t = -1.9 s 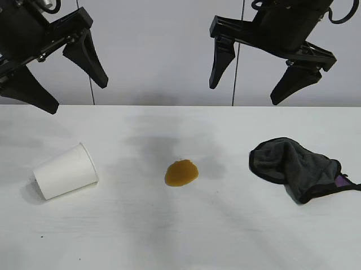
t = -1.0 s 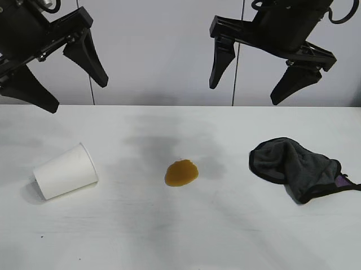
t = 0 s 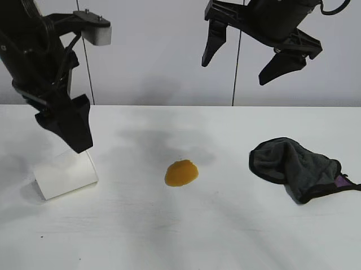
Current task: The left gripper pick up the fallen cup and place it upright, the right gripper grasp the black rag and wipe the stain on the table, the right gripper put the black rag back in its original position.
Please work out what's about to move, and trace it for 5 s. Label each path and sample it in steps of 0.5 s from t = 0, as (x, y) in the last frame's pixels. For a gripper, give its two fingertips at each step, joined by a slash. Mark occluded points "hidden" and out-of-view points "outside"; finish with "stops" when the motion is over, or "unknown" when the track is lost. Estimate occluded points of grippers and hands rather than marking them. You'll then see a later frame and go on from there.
white paper cup: (66, 172) (66, 172) (66, 172) (66, 173) (64, 180) (63, 183) (61, 188) (62, 184) (68, 139) (81, 99) (94, 135)
left gripper: (84, 150)/(86, 135) (83, 167)/(84, 150) (87, 175)/(87, 156) (86, 181)/(86, 162) (87, 192)/(84, 168) (79, 204)/(78, 175) (72, 218)/(73, 183) (77, 205)/(74, 179) (89, 150)/(87, 133) (102, 105)/(98, 94) (109, 139)/(104, 124)
right gripper: (204, 66)/(262, 84) (205, 67)/(262, 84) (210, 85)/(269, 100) (218, 97)/(278, 107) stops

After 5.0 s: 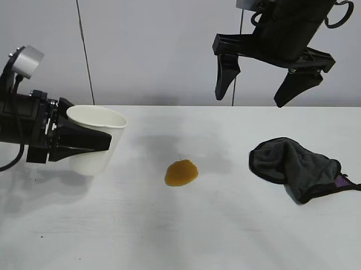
white paper cup: (95, 139) (97, 152) (99, 160) (101, 168) stops
left gripper: (110, 143)/(104, 127) (111, 158)/(105, 138) (113, 163)/(108, 140) (115, 169)/(110, 141) (115, 157)/(109, 132) (115, 131)/(106, 112) (90, 91)/(104, 81) (48, 64)/(90, 49) (29, 76)/(81, 65) (43, 69)/(94, 53) (49, 74)/(99, 55)
right gripper: (219, 100)/(279, 107) (218, 109)/(277, 115) (217, 108)/(276, 114) (217, 107)/(275, 113) (217, 108)/(276, 114) (218, 109)/(277, 115) (218, 109)/(277, 115) (218, 110)/(278, 115) (218, 110)/(278, 115) (220, 113)/(280, 118) (222, 115)/(281, 119)

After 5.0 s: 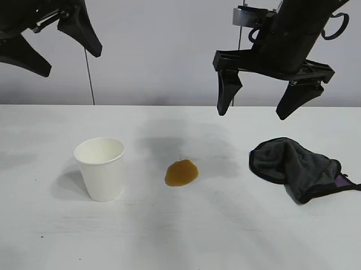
black and purple rag: (298, 168) (298, 168) (298, 168) (290, 170) (273, 172) (226, 167) (202, 178) (203, 173) (205, 171) (187, 173) (222, 158)
right gripper: (222, 115)/(281, 119) (249, 120)/(312, 120) (280, 141)/(336, 143) (271, 159)/(307, 161) (256, 166)/(267, 167) (214, 155)/(220, 156) (186, 170)/(192, 171) (193, 167)/(199, 167) (184, 167)/(190, 167) (166, 169)/(171, 169) (206, 152)/(211, 153)

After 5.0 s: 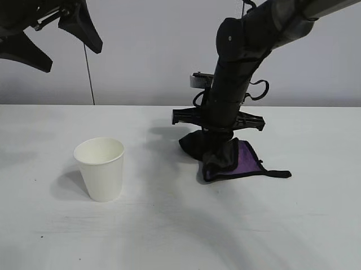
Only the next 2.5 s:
black and purple rag: (225, 157) (207, 165) (226, 161) (262, 163) (267, 177) (268, 178)
right gripper: (209, 151)/(215, 151) (189, 162)/(194, 162) (225, 149)/(230, 150) (268, 150)/(276, 150) (247, 144)/(300, 140) (232, 88)/(293, 105)

